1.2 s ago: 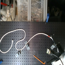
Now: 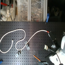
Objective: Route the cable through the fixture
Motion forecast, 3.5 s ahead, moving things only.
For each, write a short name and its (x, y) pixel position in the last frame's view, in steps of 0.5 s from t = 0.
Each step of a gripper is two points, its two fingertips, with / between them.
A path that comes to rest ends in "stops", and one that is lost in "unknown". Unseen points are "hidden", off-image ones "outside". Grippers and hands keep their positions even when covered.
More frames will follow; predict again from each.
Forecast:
white cable with red band: (23, 39) (23, 39) (23, 39) (23, 38) (23, 38) stops
robot's right gripper: (54, 30)/(54, 30) (55, 29)/(56, 28) (53, 28)/(54, 27) (53, 27)/(53, 27) (53, 26)/(54, 26) (52, 26)/(52, 26) (51, 26)/(51, 26) (51, 26)/(52, 25)

